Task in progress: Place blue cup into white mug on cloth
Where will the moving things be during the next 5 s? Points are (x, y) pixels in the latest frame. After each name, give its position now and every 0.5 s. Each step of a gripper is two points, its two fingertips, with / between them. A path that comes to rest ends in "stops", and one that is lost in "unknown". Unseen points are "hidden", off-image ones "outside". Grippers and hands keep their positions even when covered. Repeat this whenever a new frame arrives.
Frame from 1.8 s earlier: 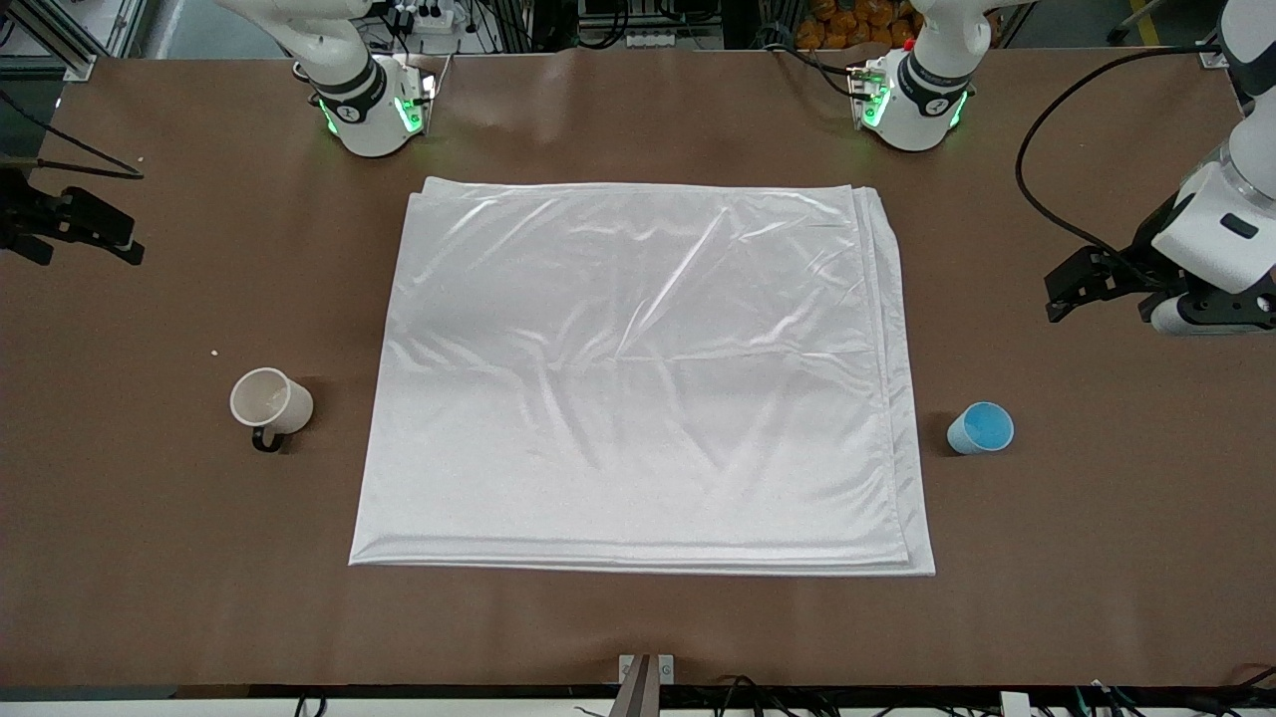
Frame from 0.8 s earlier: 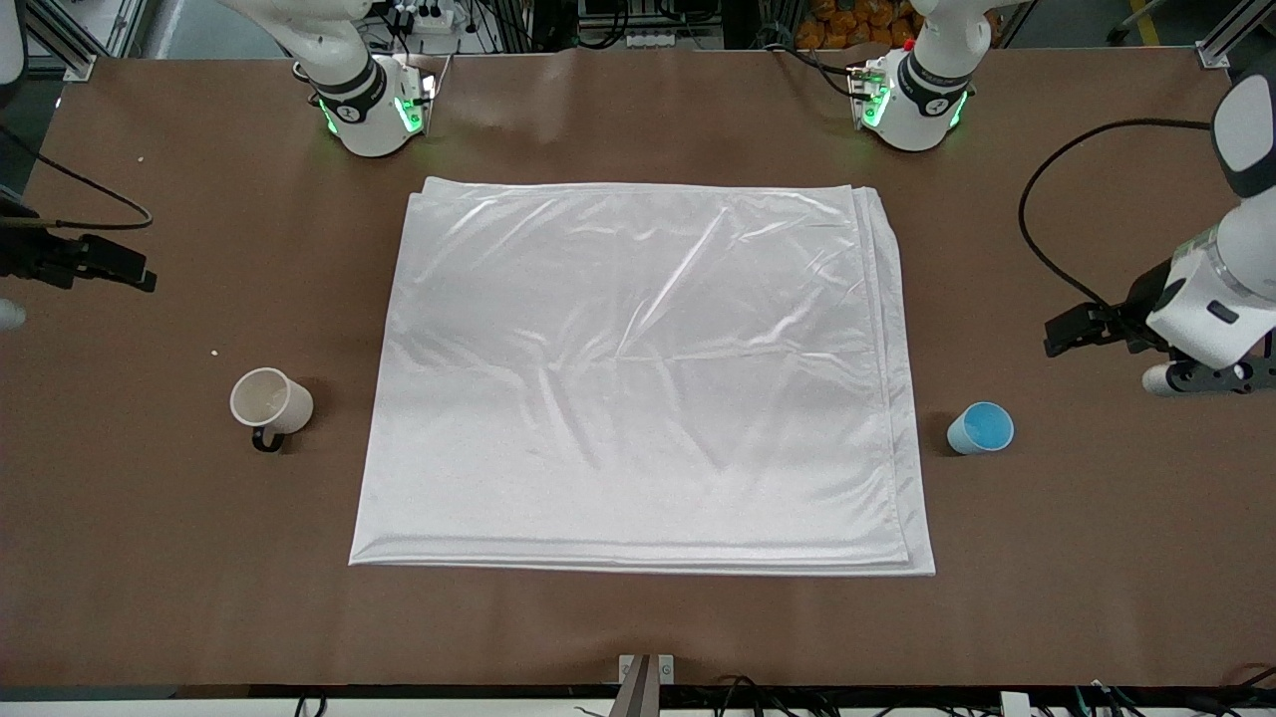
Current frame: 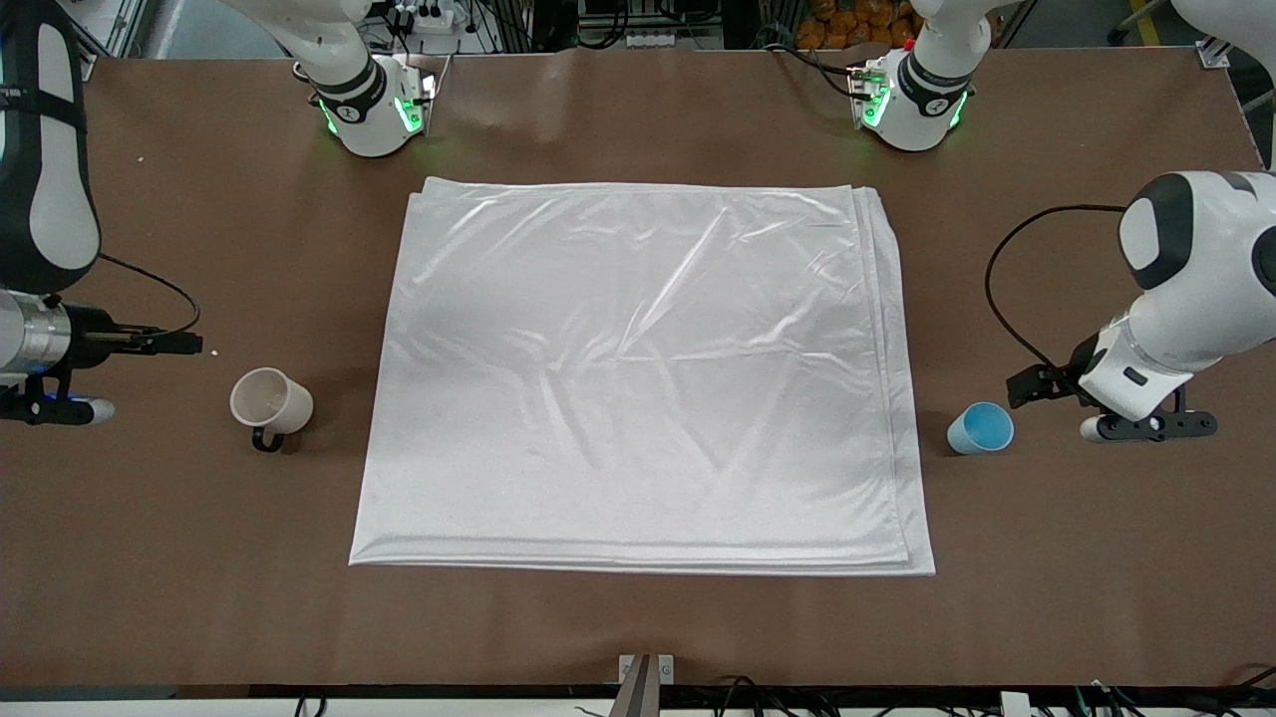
robot's left gripper: (1014, 403)/(1077, 400) (999, 415)/(1060, 414) (995, 428)/(1051, 426) (988, 429)/(1041, 426) (995, 431)/(1014, 430) (1005, 434)/(1007, 434) stops
robot's right gripper: (135, 338)/(198, 344) (173, 377)/(230, 383) (202, 390)/(254, 395) (210, 400)/(259, 406) (223, 412)/(270, 418) (228, 418)/(269, 423) (234, 418)/(268, 423) (241, 419)/(273, 423) (245, 419)/(271, 423) stops

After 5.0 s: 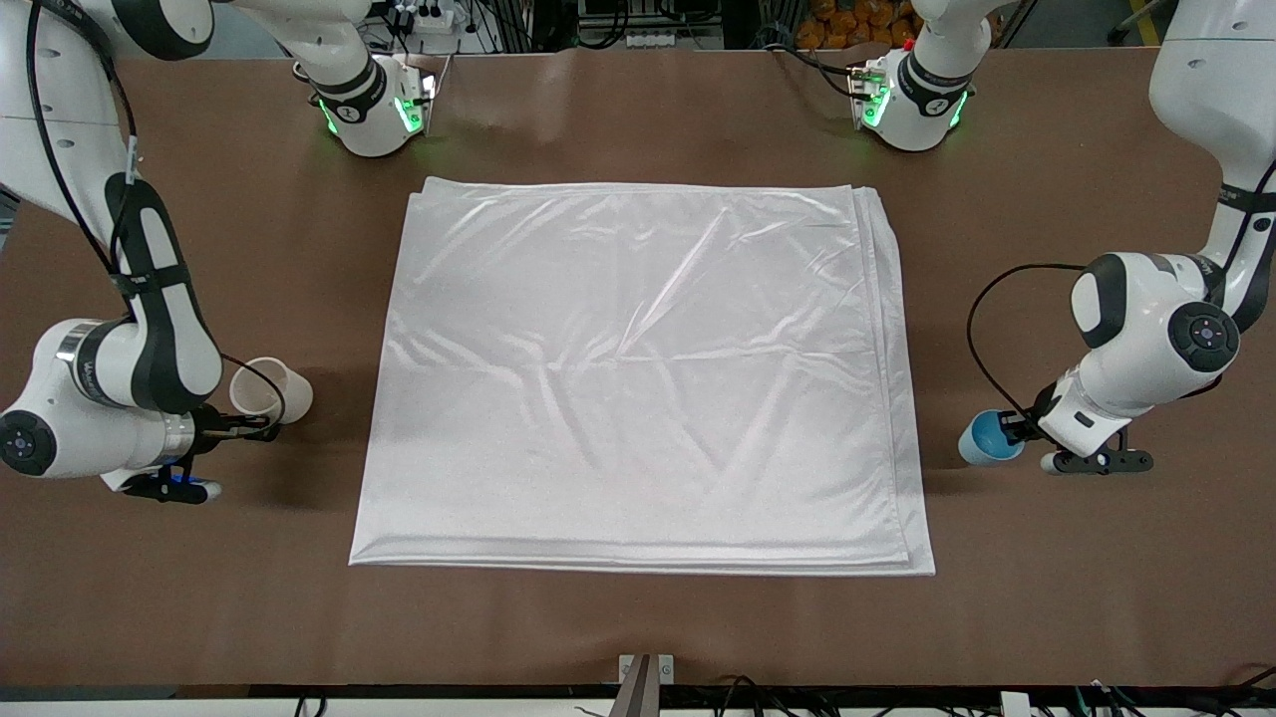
white mug with black handle: (271, 394) (308, 383) (354, 373) (441, 368) (558, 368) (622, 374) (628, 374) stops
blue cup: (991, 438) (988, 437) (981, 435) (955, 424) (907, 402) (843, 380) (788, 364) (733, 348) (691, 343) (652, 341) (638, 350)
robot's left gripper: (1011, 440)/(1013, 440) (1007, 440)/(1010, 440) (1003, 439)/(1006, 440) (976, 429)/(979, 429) (929, 406)/(931, 406) (864, 382)/(866, 382) (800, 358)/(803, 358) (756, 345)/(758, 345) (703, 328)/(705, 328) (672, 331)/(674, 330) (659, 339)/(661, 339)
robot's right gripper: (254, 421)/(264, 422) (271, 409)/(281, 411) (334, 401)/(344, 405) (417, 392)/(426, 399) (531, 387)/(538, 395) (592, 391)/(598, 400) (605, 388)/(611, 397) (595, 374)/(620, 412) (540, 376)/(576, 413) (460, 380)/(506, 406) (424, 383)/(472, 404)

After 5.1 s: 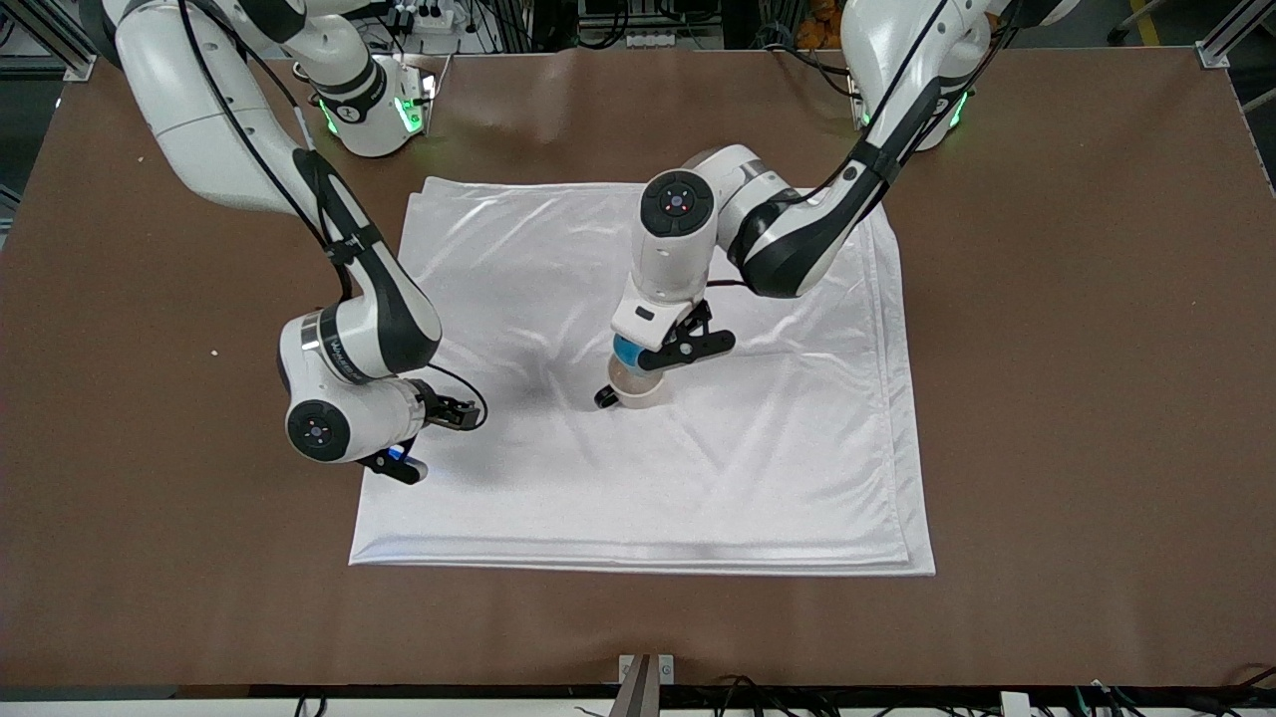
robot's left gripper: (660, 342)/(662, 341) (655, 351)/(657, 350) (641, 356)/(662, 350) (628, 350)/(688, 335) (701, 307)/(772, 292) (862, 283)/(945, 275) (963, 287)/(1045, 273) (1003, 310)/(1080, 296) (1043, 308)/(1118, 295) stops
robot's right gripper: (421, 384)/(469, 405) (395, 379)/(444, 391) (321, 352)/(370, 356) (311, 327)/(362, 332) (288, 290)/(343, 297) (206, 230)/(275, 237) (159, 217)/(235, 223) (155, 221)/(231, 227) (154, 230)/(230, 236) (147, 256)/(223, 264) (138, 257)/(215, 265)

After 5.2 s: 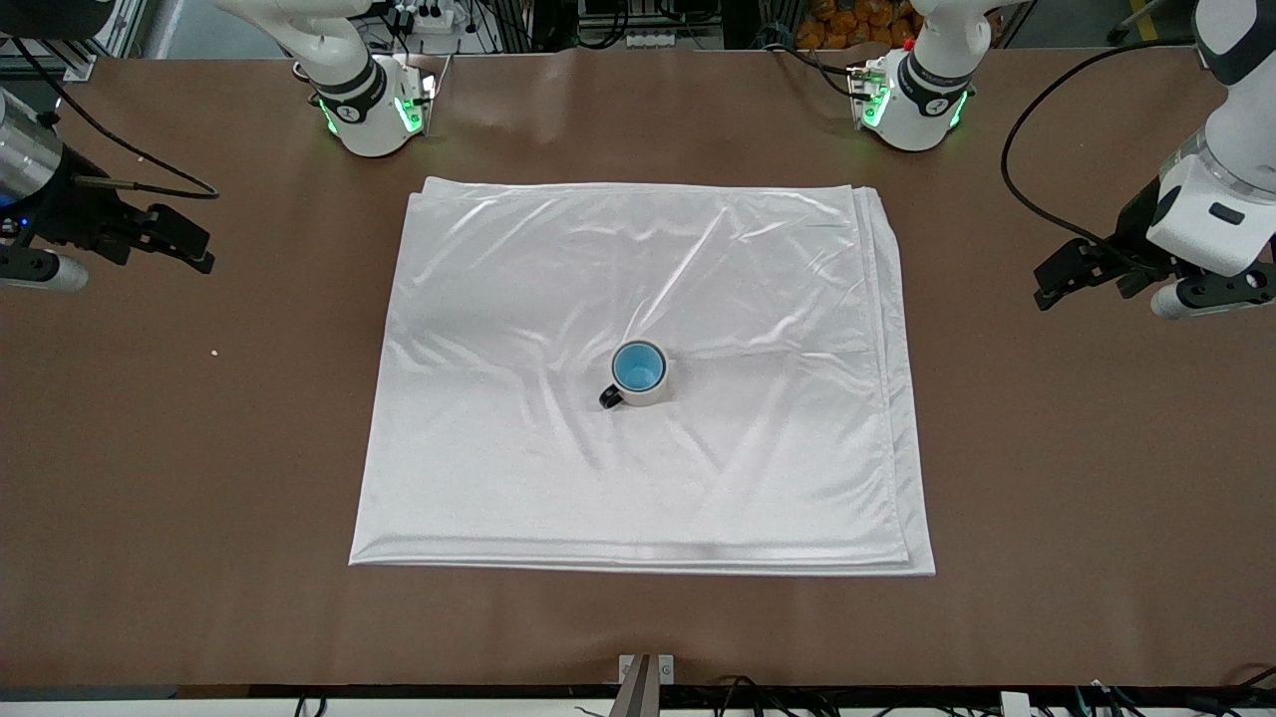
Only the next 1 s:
robot's left gripper: (1042, 305)/(1117, 293) (1054, 285)/(1133, 276) (1080, 278)/(1163, 273)

